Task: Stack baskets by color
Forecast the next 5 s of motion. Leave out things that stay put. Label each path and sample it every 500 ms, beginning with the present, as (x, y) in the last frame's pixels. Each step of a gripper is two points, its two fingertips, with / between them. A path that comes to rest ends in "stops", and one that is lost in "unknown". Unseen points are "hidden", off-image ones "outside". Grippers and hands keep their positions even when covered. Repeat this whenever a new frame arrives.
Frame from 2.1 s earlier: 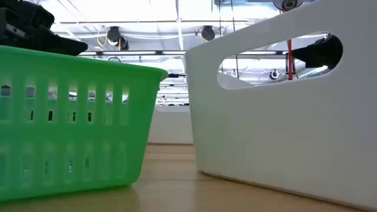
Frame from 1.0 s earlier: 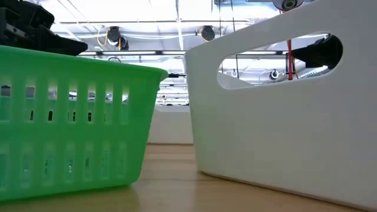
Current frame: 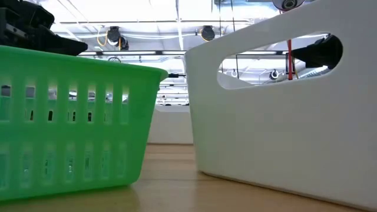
robot's left gripper: (86, 47)/(85, 46) (86, 46)/(85, 46) (86, 47)/(85, 46) (86, 47)/(85, 46) (86, 47)/(85, 46) (86, 46)/(85, 46) (86, 47)/(85, 46) (86, 40)/(86, 39) outside outside (122, 5)/(122, 4)
robot's right gripper: (291, 62)/(291, 62) (291, 62)/(291, 62) (291, 62)/(291, 62) (291, 62)/(291, 62) (291, 45)/(291, 45) (286, 7)/(286, 7) outside outside (251, 1)/(251, 1) (237, 28)/(237, 28) (231, 55)/(231, 55)

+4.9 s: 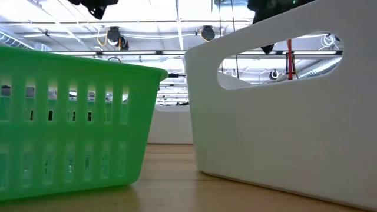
white plastic basket: hidden hidden hidden hidden hidden hidden hidden (205, 45) (198, 9) (190, 18) (183, 51)
robot's left gripper: (118, 2)/(118, 2) (124, 7)/(123, 7) (124, 7)/(123, 7) (124, 7)/(123, 7) (124, 7)/(123, 7) (124, 6)/(124, 6) (124, 6)/(124, 6) (124, 6)/(124, 6) (123, 9)/(122, 9) (118, 18)/(118, 17) (118, 17)/(118, 17)
robot's right gripper: (233, 47)/(233, 47) (234, 74)/(234, 74) (241, 82)/(241, 82) (245, 99)/(245, 98) (246, 106)/(246, 105) (250, 115)/(250, 114) (239, 85)/(239, 85) (226, 34)/(226, 34) (227, 4)/(227, 4) (226, 18)/(226, 18) (226, 48)/(226, 48)

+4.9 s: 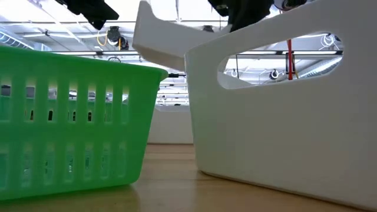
white plastic basket: (183, 45) (186, 74) (193, 77) (192, 94) (192, 108) (191, 113) stops
robot's right gripper: (226, 42)/(226, 42) (226, 67)/(226, 67) (234, 68)/(234, 68) (235, 88)/(235, 88) (237, 98)/(234, 97) (234, 98)/(229, 97) (241, 101)/(230, 96) (240, 78)/(235, 76) (236, 83)/(234, 86) (238, 104)/(238, 104) (240, 100)/(240, 100)

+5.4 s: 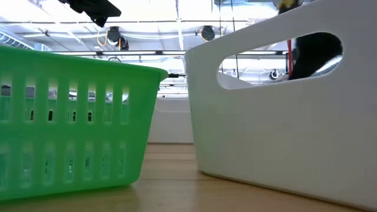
green slotted basket: hidden hidden hidden hidden (285, 91) (270, 66) (246, 42) (222, 32) (199, 34) (192, 37) (186, 41)
robot's left gripper: (121, 14)/(120, 13) (121, 14)/(120, 13) (121, 14)/(120, 13) (124, 9)/(123, 9) (135, 17)/(135, 16) (166, 15)/(163, 12) (181, 3)/outside outside (179, 15)/(168, 18) (166, 30)/(164, 31) (163, 31)/(162, 32)
robot's right gripper: (285, 88)/(285, 88) (309, 94)/(306, 94) (321, 117)/(318, 116) (320, 117)/(319, 117) (303, 92)/(303, 92) (289, 50)/(289, 50) (269, 21)/(269, 21) (256, 23)/(256, 23) (232, 31)/(232, 31) (227, 32)/(227, 32) (222, 17)/(217, 14)

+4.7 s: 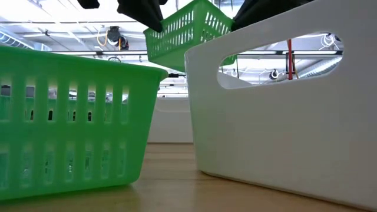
green slotted basket: (191, 37) (183, 45) (153, 58) (135, 55) (123, 70) (112, 92) (108, 105) (106, 112) (105, 116) (104, 119) (104, 120)
robot's left gripper: (164, 31)/(164, 31) (160, 36)/(159, 36) (137, 40)/(137, 40) (118, 42)/(118, 42) (112, 59)/(112, 60) (109, 74)/(109, 74) (112, 85)/(112, 86) (108, 95)/(107, 96) (107, 96)/(106, 98) (108, 109)/(107, 110) (107, 107)/(104, 112)
robot's right gripper: (227, 31)/(226, 30) (224, 3)/(218, 2) outside outside outside stops

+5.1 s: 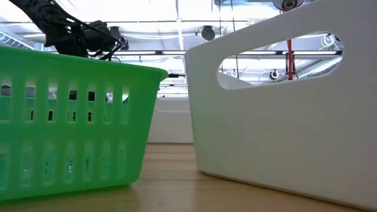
black slotted basket: (50, 137) (50, 137) (50, 137) (50, 137) (50, 137) (50, 137) (60, 120) (96, 61) (157, 6) (207, 3) (243, 8)
robot's left gripper: (108, 106)/(104, 111) (109, 88)/(106, 94) (114, 57)/(113, 59) (74, 51)/(55, 50) (56, 87)/(29, 91) (53, 111)/(33, 115) (46, 112)/(43, 113) (65, 27)/(64, 27) outside outside outside
robot's right gripper: outside outside outside outside outside outside outside outside outside outside (225, 8)/(220, 15)

